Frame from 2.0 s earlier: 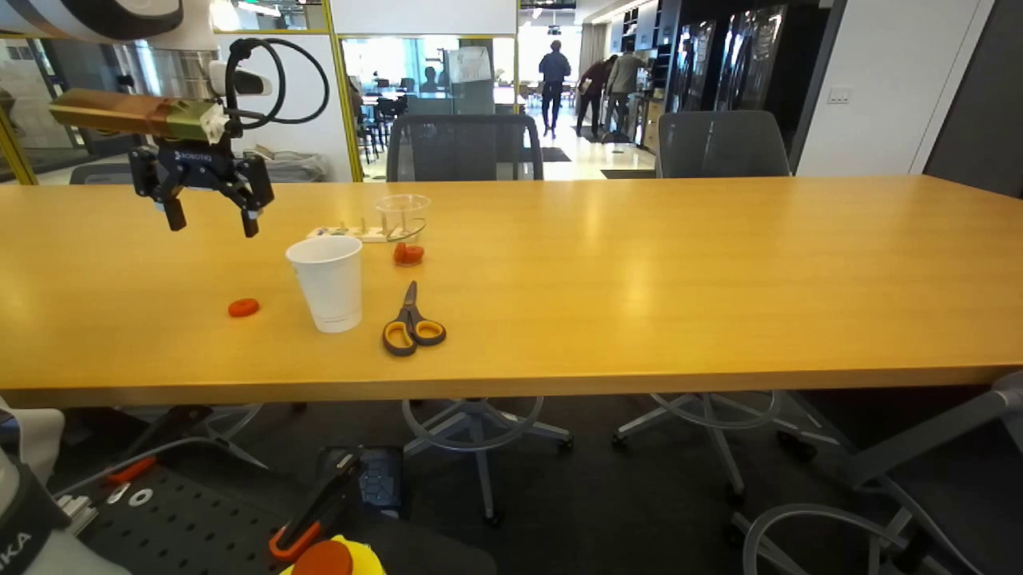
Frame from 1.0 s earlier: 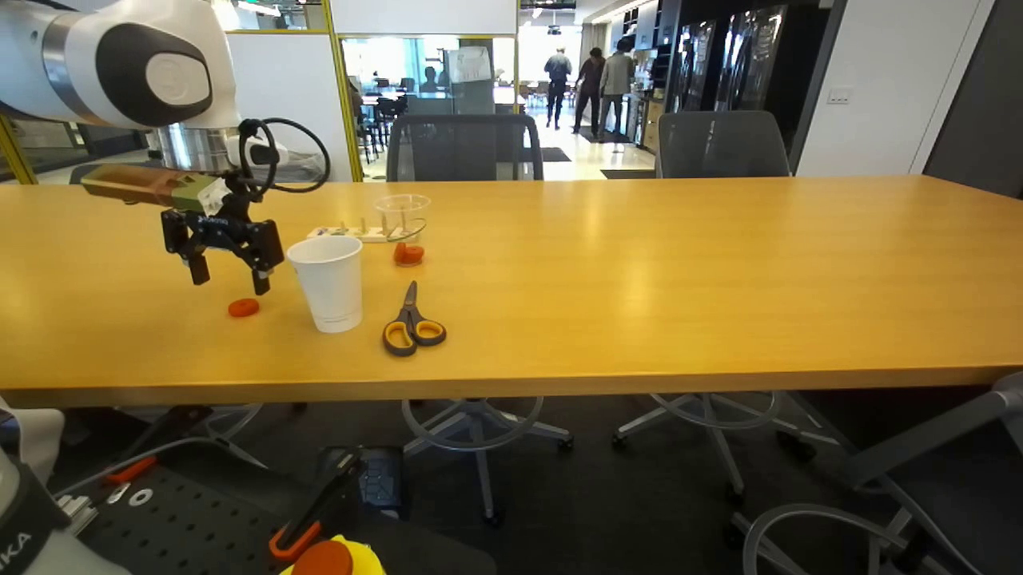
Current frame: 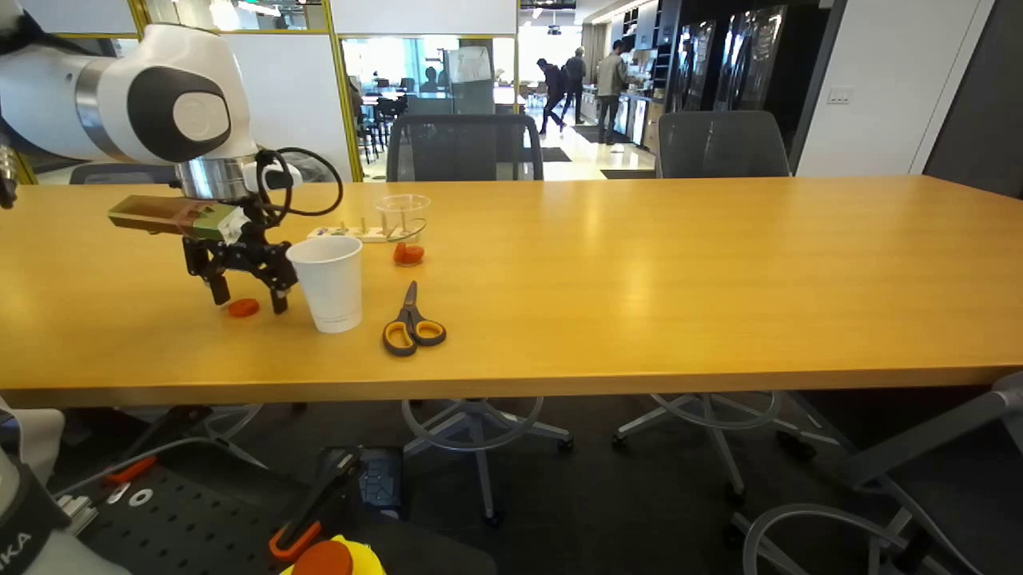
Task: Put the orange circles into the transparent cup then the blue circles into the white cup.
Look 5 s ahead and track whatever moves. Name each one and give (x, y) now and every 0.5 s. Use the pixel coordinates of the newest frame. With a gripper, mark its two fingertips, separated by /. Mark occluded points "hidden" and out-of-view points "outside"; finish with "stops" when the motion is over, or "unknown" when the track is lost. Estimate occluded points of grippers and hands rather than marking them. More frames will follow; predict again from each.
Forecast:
orange disc: (243, 307) (243, 307) (243, 307) (243, 307) (243, 307) (243, 307) (243, 307) (249, 298) (289, 247) (331, 194) (379, 183)
gripper: (280, 309)/(225, 302) (292, 302)/(236, 302) (284, 306)/(227, 306) (276, 307)/(218, 307) (276, 306)/(218, 306) (274, 307)/(222, 307) (263, 304)/(239, 303) (267, 296)/(244, 296) (289, 238)/(267, 239) (344, 190)/(324, 192) (398, 173)/(380, 175)

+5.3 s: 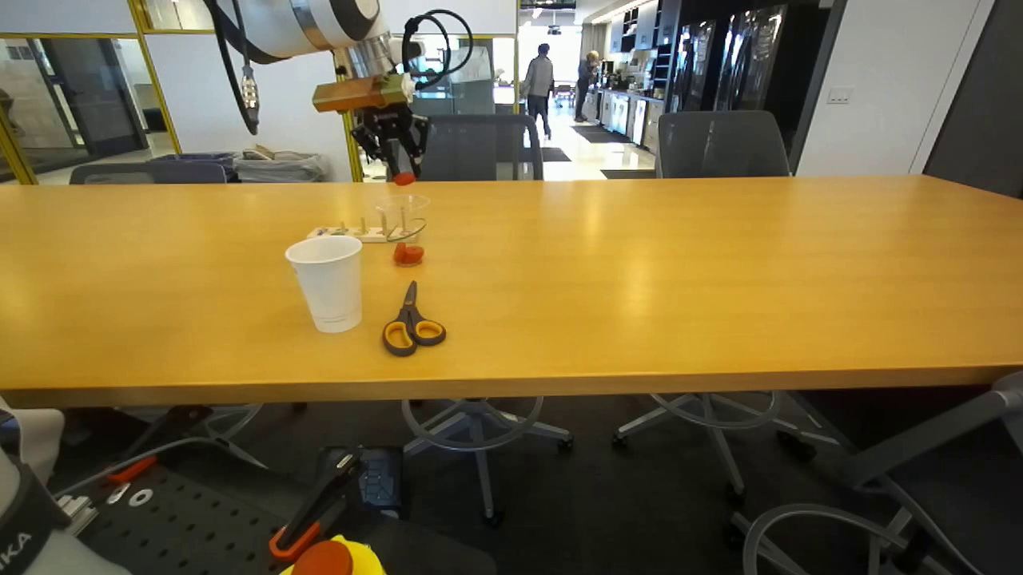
orange disc: (404, 179) (414, 185) (412, 188) (411, 211) (410, 234) (409, 249) stops
gripper: (417, 176)/(399, 178) (427, 183)/(409, 186) (426, 188)/(408, 190) (430, 188)/(400, 192) (429, 180)/(383, 186) (371, 175)/(321, 185) (304, 202)/(251, 207) (311, 221)/(271, 219) (343, 237)/(315, 230) (338, 258)/(313, 246) (350, 261)/(324, 248)

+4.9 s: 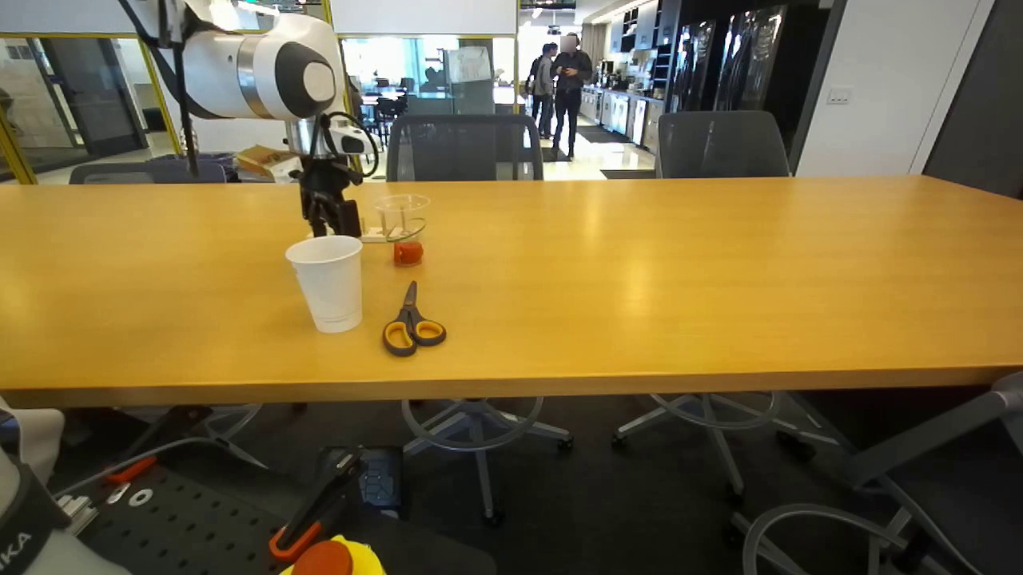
orange disc: hidden hidden hidden hidden hidden hidden (334, 196) (366, 186) (391, 178) (402, 180) (399, 186)
gripper: (347, 260)/(322, 247) (351, 267)/(326, 254) (353, 270)/(326, 258) (353, 271)/(326, 259) (346, 270)/(332, 265) (339, 259)/(324, 255) (343, 204)/(327, 200) (390, 186)/(374, 186) (404, 174)/(387, 175) (423, 180)/(406, 181) (413, 187)/(395, 187)

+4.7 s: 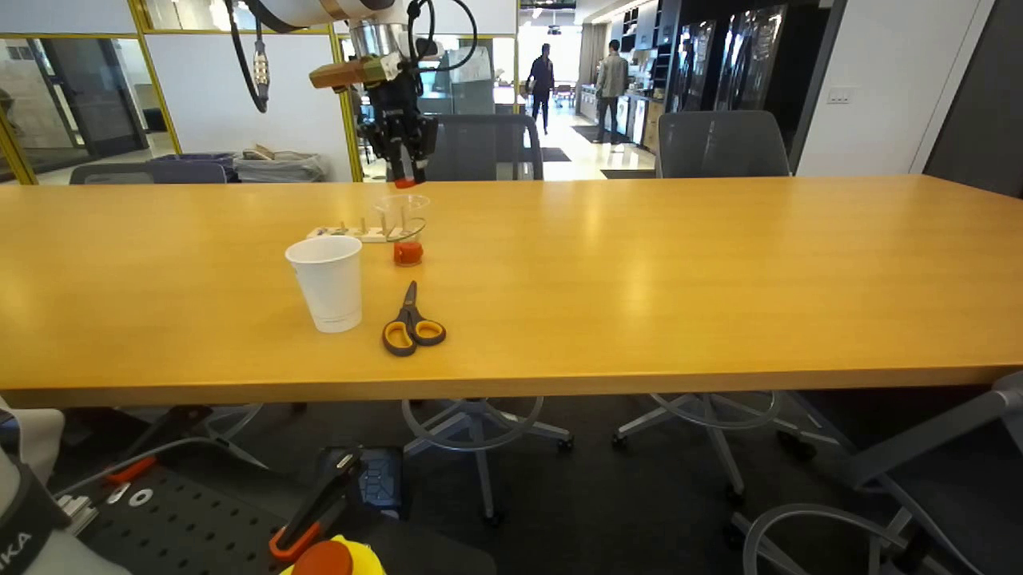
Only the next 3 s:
orange disc: (404, 182) (397, 190) (409, 237) stops
gripper: (421, 183)/(403, 184) (412, 189)/(393, 189) (419, 188)/(383, 187) (423, 183)/(379, 183) (424, 133)/(370, 136) (404, 115)/(338, 118) (376, 109)/(298, 111)

